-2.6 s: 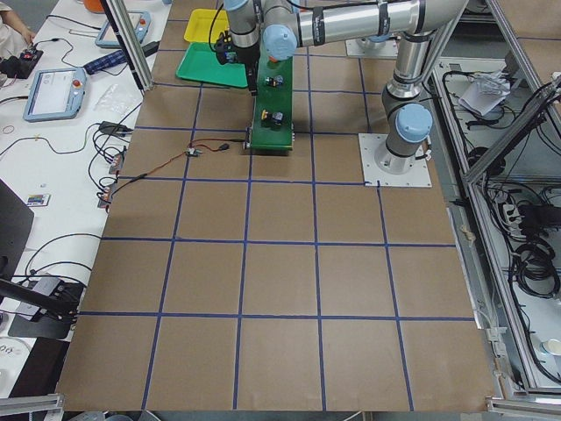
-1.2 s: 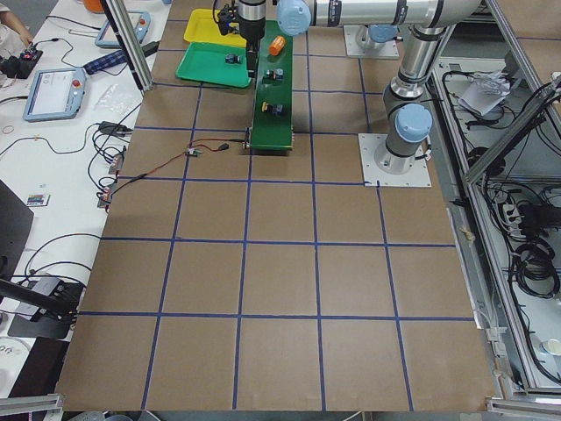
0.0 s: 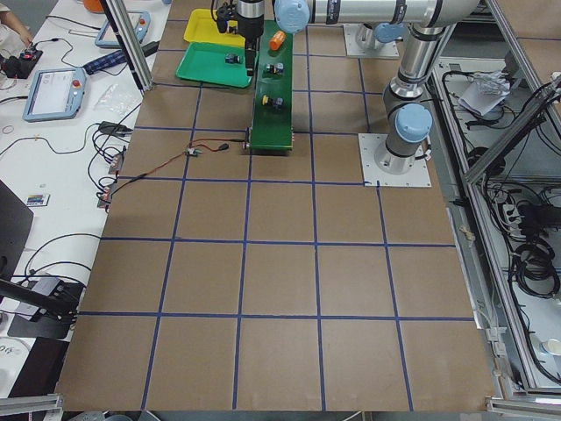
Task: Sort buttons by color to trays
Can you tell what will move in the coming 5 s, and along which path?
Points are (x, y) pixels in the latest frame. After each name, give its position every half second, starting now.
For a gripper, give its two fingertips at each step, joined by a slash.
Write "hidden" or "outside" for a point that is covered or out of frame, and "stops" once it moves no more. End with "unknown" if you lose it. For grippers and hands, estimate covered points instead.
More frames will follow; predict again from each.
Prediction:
green-capped push button: (274, 68) (274, 66) (274, 63) (274, 60) (274, 57) hidden hidden hidden (230, 61) (228, 65) (228, 65)
yellow-capped push button: (273, 102) (273, 99) (273, 95) (273, 92) (273, 90) (273, 87) (273, 84) (274, 81) (274, 78) (274, 75) (274, 73)
orange cylinder: (277, 40) (277, 38) (277, 36) (277, 34) (277, 32) (277, 30) (277, 28) (277, 25) (277, 23) (277, 21) hidden
robot's right gripper: (277, 24)/(277, 13) (272, 43)/(272, 31) (272, 56)/(273, 44) (274, 62)/(275, 50) (273, 65)/(274, 54) (269, 60)/(269, 56) (252, 48)/(253, 43) (231, 50)/(232, 45) (228, 61)/(229, 55) (233, 55)/(235, 42) (259, 37)/(260, 24)

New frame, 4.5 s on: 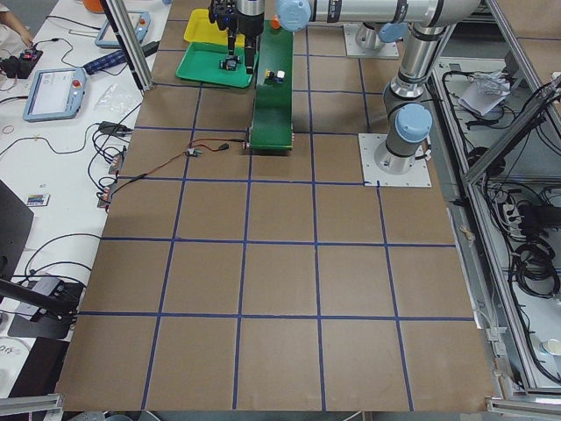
yellow-capped push button: (274, 75) (274, 73) (274, 70) (274, 68) (275, 65) (275, 63) (275, 60) (275, 58) (274, 55) hidden hidden
robot's right gripper: (233, 56)/(234, 43) (258, 37)/(259, 24) (278, 26)/(280, 14) (279, 29)/(280, 17) (278, 35)/(280, 24) (274, 46)/(274, 34) (273, 59)/(274, 46) (273, 63)/(274, 51) (270, 60)/(271, 55) (255, 42)/(256, 37) (236, 25)/(237, 20)

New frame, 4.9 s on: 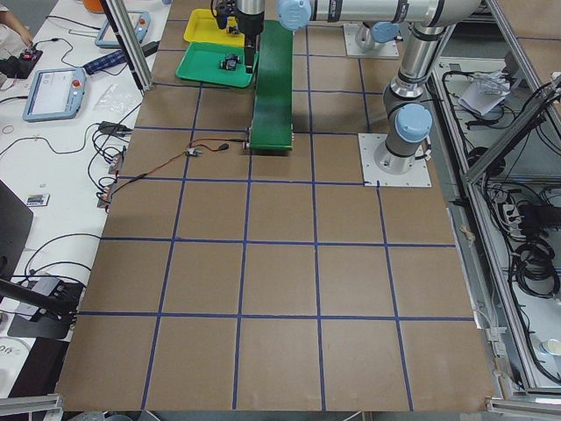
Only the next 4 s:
robot's right gripper: (239, 25)/(240, 20) (231, 34)/(231, 28) (236, 30)/(236, 17) (254, 14)/(254, 0) outside outside outside outside outside

